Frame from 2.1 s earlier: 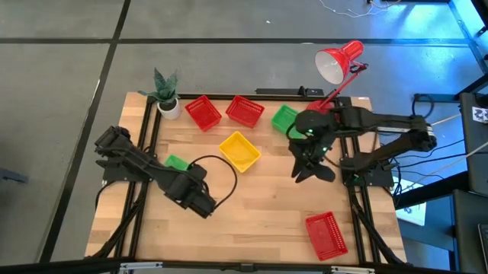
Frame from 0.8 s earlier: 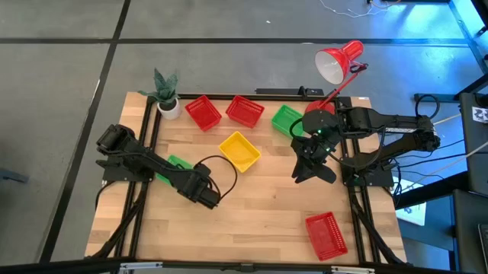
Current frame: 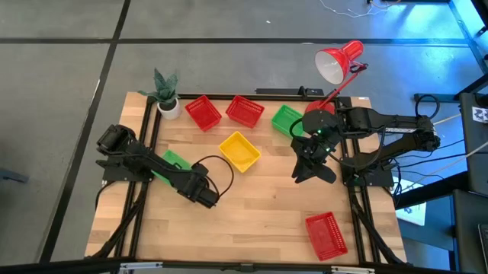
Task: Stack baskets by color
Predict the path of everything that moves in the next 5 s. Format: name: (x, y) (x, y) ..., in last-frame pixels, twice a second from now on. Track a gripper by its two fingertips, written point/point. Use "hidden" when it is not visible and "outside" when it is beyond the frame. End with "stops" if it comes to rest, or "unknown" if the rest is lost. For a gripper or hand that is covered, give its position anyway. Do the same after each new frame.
green plastic basket: (172, 168) (171, 167) (171, 167) (171, 167) (171, 167) (171, 167) (187, 161) (211, 167) (237, 187) (242, 193) (246, 192)
robot's left gripper: (188, 179)/(190, 180) (180, 176)/(182, 177) (183, 174)/(184, 176) (185, 172)/(186, 173) (186, 172)/(187, 173) (181, 174)/(183, 175) (187, 178)/(187, 178) (212, 186)/(212, 186) (228, 201)/(228, 201) (231, 204)/(231, 204) (234, 202)/(234, 202)
robot's right gripper: (296, 183)/(293, 178) (296, 183)/(293, 178) (296, 183)/(293, 178) (296, 183)/(293, 178) (296, 183)/(293, 178) (296, 183)/(293, 178) (295, 183)/(292, 179) (292, 181)/(288, 175) (276, 183)/(272, 176) (264, 184)/(260, 178) (265, 188)/(261, 182)

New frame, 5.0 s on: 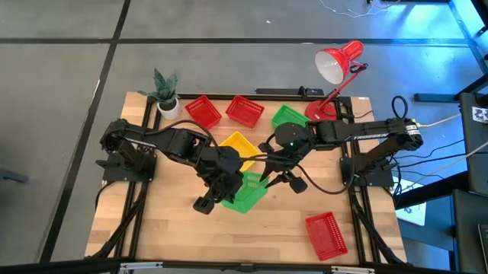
green plastic basket: (246, 192) (247, 189) (248, 186) (250, 175) (271, 142) (288, 118) (291, 116) (291, 119) stops
robot's left gripper: (234, 202)/(234, 202) (238, 199)/(238, 199) (242, 188)/(240, 191) (243, 182)/(240, 189) (241, 159)/(239, 167) (236, 159)/(235, 166) (236, 158)/(234, 165) (236, 154)/(235, 161) (235, 153)/(234, 160) (222, 149)/(223, 156) (206, 122)/(210, 127)
robot's right gripper: (265, 188)/(261, 182) (261, 190)/(259, 187) (263, 189)/(263, 189) (264, 184)/(264, 184) (275, 158)/(275, 158) (292, 135)/(292, 135) (291, 125)/(291, 125) (292, 128)/(292, 128) (290, 129)/(293, 127) (283, 130)/(285, 127) (283, 140)/(284, 136)

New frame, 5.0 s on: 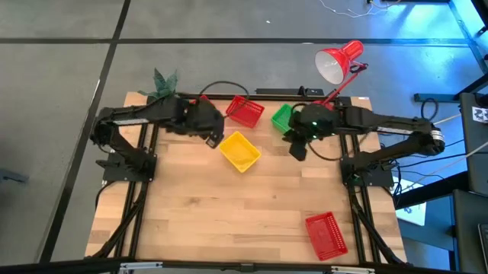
red plastic basket: (203, 113) (203, 113) (203, 113) (203, 113) (203, 113) (207, 109) (226, 102) (233, 103) (235, 106) (237, 109) (238, 110)
robot's left gripper: (206, 122)/(210, 127) (211, 118)/(215, 122) (204, 122)/(207, 126) (208, 121)/(210, 125) (209, 125)/(212, 129) (211, 123)/(211, 123) (233, 109)/(233, 109) (248, 116)/(248, 116) (244, 115)/(244, 115) (242, 113)/(244, 114) (239, 109)/(241, 111)
robot's right gripper: (283, 140)/(284, 136) (290, 150)/(289, 146) (289, 146)/(289, 142) (288, 142)/(288, 138) (288, 142)/(288, 138) (287, 142)/(288, 138) (287, 141)/(288, 137) (287, 140)/(288, 136) (287, 140)/(288, 136) (287, 140)/(288, 136) (307, 179)/(306, 175)

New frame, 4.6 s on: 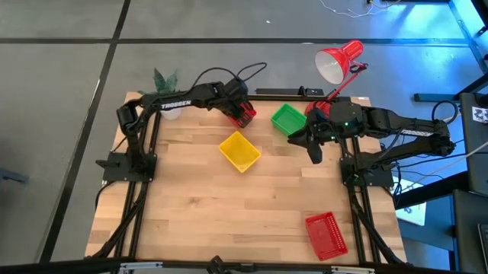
red plastic basket: (326, 236) (326, 236) (326, 236) (326, 236) (326, 236) (326, 236) (326, 236) (326, 237) (322, 236) (310, 232) (287, 214)
robot's left gripper: (242, 112)/(244, 113) (237, 111)/(238, 113) (229, 135)/(229, 138) (226, 149)/(226, 153) (224, 150)/(224, 153) (221, 153)/(221, 156) (221, 153)/(221, 156) (221, 153)/(221, 156) (221, 153)/(221, 156) (219, 153)/(219, 156) (212, 152)/(212, 155)
robot's right gripper: (288, 141)/(288, 138) (313, 185)/(311, 182) (324, 204)/(323, 200) (325, 217)/(323, 213) (320, 219)/(320, 217) (318, 220)/(315, 213) (315, 219)/(312, 213) (314, 224)/(311, 218) (309, 221)/(307, 217) (298, 217)/(298, 217) (279, 197)/(279, 197)

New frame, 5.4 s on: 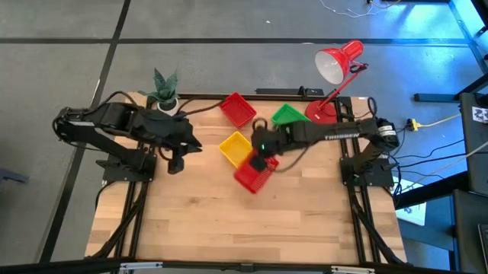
red plastic basket: (255, 171) (238, 125) (237, 124) (235, 128) (235, 127) (236, 126) (237, 127) (235, 129) stops
robot's left gripper: (204, 146)/(204, 150) (201, 147)/(200, 150) (201, 144)/(201, 147) (215, 137)/(215, 137) (224, 132)/(224, 137) (227, 124)/(228, 129) (226, 120)/(227, 125) (225, 120)/(226, 124) (225, 122)/(226, 126) (222, 120)/(224, 124) (221, 123)/(221, 123)
robot's right gripper: (258, 151)/(258, 151) (247, 109)/(247, 109) (247, 107)/(247, 107) (244, 109)/(244, 109) (244, 108)/(244, 108) (245, 106)/(245, 106) (244, 106)/(244, 106) (243, 109)/(243, 109) (242, 110)/(242, 110) (242, 112)/(242, 112) (239, 117)/(240, 115)

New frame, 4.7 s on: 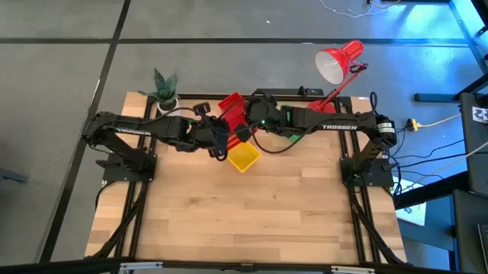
red plastic basket: (233, 130) (232, 131) (227, 127) (223, 114) (227, 101) (232, 101) (231, 99) (233, 101) (235, 104) stops
robot's left gripper: (221, 120)/(222, 124) (221, 123)/(221, 123) (213, 118)/(213, 118) (205, 105)/(205, 105) (219, 100)/(219, 100) (229, 107)/(229, 107) (227, 109)/(227, 109) (229, 108)/(229, 108) (231, 112)/(231, 112) stops
robot's right gripper: (241, 113)/(241, 113) (237, 118)/(240, 115) (237, 127)/(241, 119) (249, 128)/(251, 119) (269, 131)/(270, 121) (285, 103)/(289, 94) stops

